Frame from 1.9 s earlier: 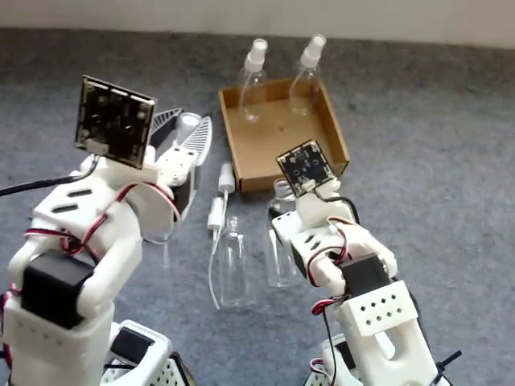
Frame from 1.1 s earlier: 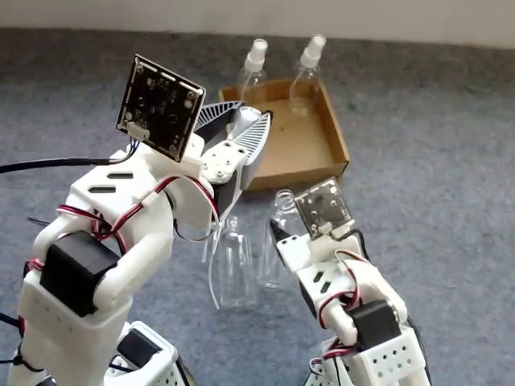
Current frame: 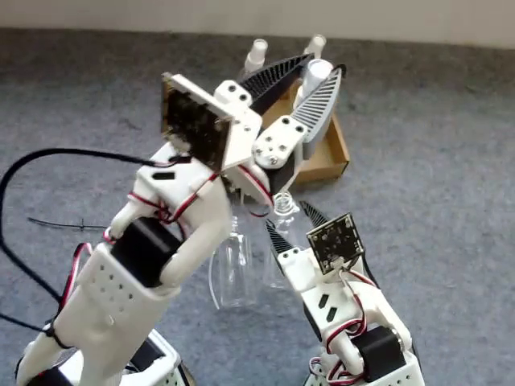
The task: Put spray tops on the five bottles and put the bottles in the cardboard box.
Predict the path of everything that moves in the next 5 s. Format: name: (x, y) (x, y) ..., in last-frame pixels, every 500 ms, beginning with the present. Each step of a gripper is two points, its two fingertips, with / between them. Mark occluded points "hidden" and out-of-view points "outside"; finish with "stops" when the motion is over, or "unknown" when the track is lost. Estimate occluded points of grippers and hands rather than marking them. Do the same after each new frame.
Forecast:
white spray top with tube: (307, 103) (309, 101) (311, 99) (305, 121) (294, 160) (288, 177) (284, 179) (287, 170) (294, 152) stops
clear plastic bottle: (293, 233) (293, 233) (293, 233) (294, 232) (295, 231) (295, 231) (292, 228) (299, 207) (303, 197) stops
left gripper: (313, 55)/(343, 68) (316, 56)/(344, 68) (319, 57)/(345, 68) (311, 85)/(336, 96) (296, 132)/(319, 141) (289, 150)/(310, 160) (282, 153)/(304, 162) (279, 147)/(303, 157) (255, 123)/(290, 142) (254, 115)/(288, 131) (257, 110)/(289, 123)
right gripper: (267, 219)/(301, 201) (267, 219)/(301, 201) (267, 219)/(301, 201) (268, 218)/(302, 199) (269, 216)/(304, 196) (270, 216)/(303, 195) (266, 214)/(298, 193) (276, 185)/(309, 168) (277, 178)/(314, 163) stops

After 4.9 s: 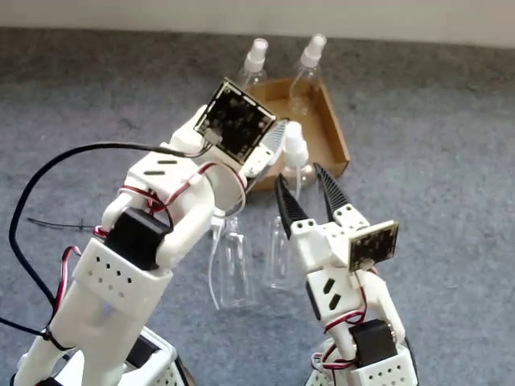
white spray top with tube: (296, 153) (296, 154) (326, 138) (295, 91) (255, 74) (234, 84) (227, 98) (223, 105) (220, 108) (175, 216) (132, 254)
clear plastic bottle: (303, 197) (299, 202) (324, 181) (297, 136) (263, 120) (247, 131) (245, 145) (243, 151) (241, 153) (215, 217) (197, 244)
left gripper: (253, 109)/(287, 121) (270, 115)/(298, 129) (185, 121)/(217, 133) (167, 167)/(189, 172) (159, 183)/(177, 186) (172, 180)/(197, 191) (194, 177)/(231, 202) (196, 177)/(244, 209) (184, 180)/(244, 213) (186, 176)/(231, 199) (135, 155)/(183, 166)
right gripper: (279, 175)/(315, 163) (276, 181)/(311, 168) (302, 159)/(342, 154) (275, 114)/(314, 107) (239, 101)/(277, 91) (221, 114)/(256, 101) (218, 129)/(251, 113) (216, 134)/(248, 117) (214, 133)/(245, 117) (213, 140)/(230, 131) (221, 163)/(231, 158)

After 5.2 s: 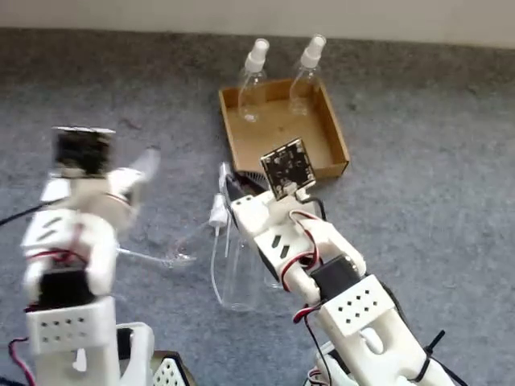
white spray top with tube: (115, 250) (115, 250) (115, 250) (114, 250) (113, 250) (113, 251) (119, 239) (135, 223) (145, 226) stops
clear plastic bottle: (192, 245) (189, 248) (186, 251) (183, 253) (165, 253) (165, 251) (187, 226) (268, 183) (368, 185) (432, 215) (448, 222)
left gripper: (101, 143)/(154, 148) (67, 161)/(111, 165) (34, 180)/(67, 181) (0, 198)/(23, 198) (0, 212)/(16, 216) (0, 212)/(17, 216) (0, 212)/(17, 216) (0, 213)/(18, 216) (23, 213)/(51, 218) (79, 211)/(129, 218) (93, 214)/(149, 221)
right gripper: (226, 176)/(237, 172) (208, 208)/(215, 195) (190, 240)/(193, 217) (171, 272)/(171, 240) (149, 270)/(146, 236) (149, 268)/(147, 236) (165, 245)/(172, 212) (237, 201)/(264, 171) (335, 197)/(372, 178) (398, 226)/(438, 215) (414, 232)/(453, 223)

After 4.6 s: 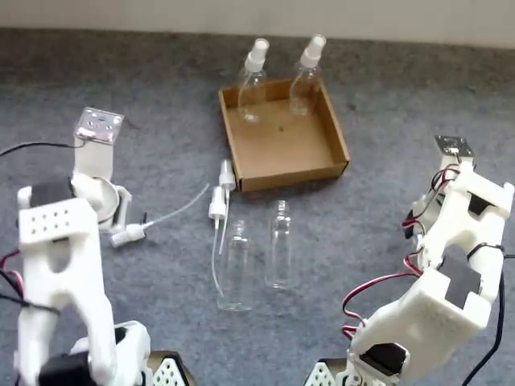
white spray top with tube: (145, 226) (145, 226) (145, 226) (145, 226) (145, 226) (145, 226) (144, 225) (144, 225) (146, 231) (148, 238) (148, 241)
clear plastic bottle: (445, 221) (448, 223) (452, 224) (454, 222) (448, 203) (443, 185) (417, 193) (397, 199) stops
left gripper: (90, 211)/(145, 218) (94, 215)/(151, 222) (98, 220)/(156, 225) (101, 223)/(161, 228) (101, 222)/(160, 224) (101, 221)/(159, 220) (111, 225)/(153, 216) (120, 227)/(149, 215) (123, 227)/(153, 230) (126, 226)/(157, 245) (127, 226)/(158, 253)
right gripper: (410, 232)/(451, 223) (415, 232)/(453, 223) (420, 233)/(456, 224) (423, 230)/(457, 221) (415, 211)/(451, 203) (408, 193)/(444, 185) (383, 206)/(421, 194) (363, 216)/(402, 201) stops

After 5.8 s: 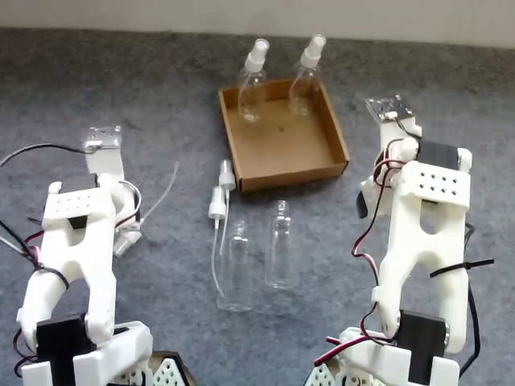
white spray top with tube: (139, 226) (140, 226) (142, 226) (132, 217) (128, 202) (143, 199) (146, 201) (148, 203) (147, 205) (132, 209) (101, 211)
clear plastic bottle: (397, 199) (397, 199) (397, 199) (397, 199) (397, 199) (397, 199) (397, 199) (396, 200) (391, 201) (387, 204) (386, 211)
left gripper: (117, 225)/(138, 228) (115, 219)/(144, 231) (115, 225)/(151, 257) (118, 223)/(136, 232) (121, 211)/(142, 206) (136, 207)/(157, 204) (134, 204)/(158, 220) (138, 192)/(148, 227) (149, 200)/(154, 232) (149, 207)/(155, 232) (129, 205)/(134, 219)
right gripper: (362, 216)/(402, 201) (362, 216)/(402, 201) (362, 216)/(402, 201) (362, 216)/(402, 201) (362, 217)/(402, 201) (362, 218)/(402, 202) (362, 218)/(402, 202) (361, 218)/(402, 202) (357, 218)/(397, 202) (355, 221)/(394, 205) (354, 228)/(393, 211)

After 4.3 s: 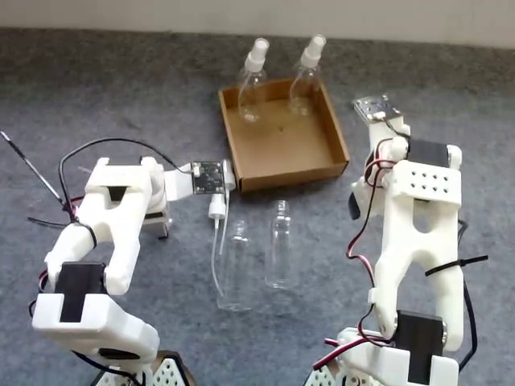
white spray top with tube: (145, 208) (113, 210) (113, 182) (124, 138) (121, 98) (193, 60) (230, 73) (260, 92) (268, 121) (261, 152) (253, 183)
clear plastic bottle: (388, 202) (387, 208) (364, 206) (329, 197) (300, 187) (259, 197) (262, 203) (264, 208) (264, 210) stops
left gripper: (157, 207)/(163, 237) (137, 206)/(142, 224) (130, 165)/(145, 177) (124, 105)/(154, 112) (106, 63)/(146, 67) (179, 22)/(215, 25) (219, 35)/(254, 43) (253, 55)/(286, 66) (264, 88)/(295, 102) (254, 125)/(285, 141) (244, 162)/(276, 180)
right gripper: (355, 218)/(394, 203) (354, 225)/(393, 209) (333, 214)/(371, 198) (301, 191)/(336, 175) (269, 173)/(304, 157) (224, 180)/(257, 157) (228, 186)/(261, 164) (231, 191)/(264, 169) (233, 195)/(267, 173) (235, 199)/(270, 177) (237, 203)/(272, 182)

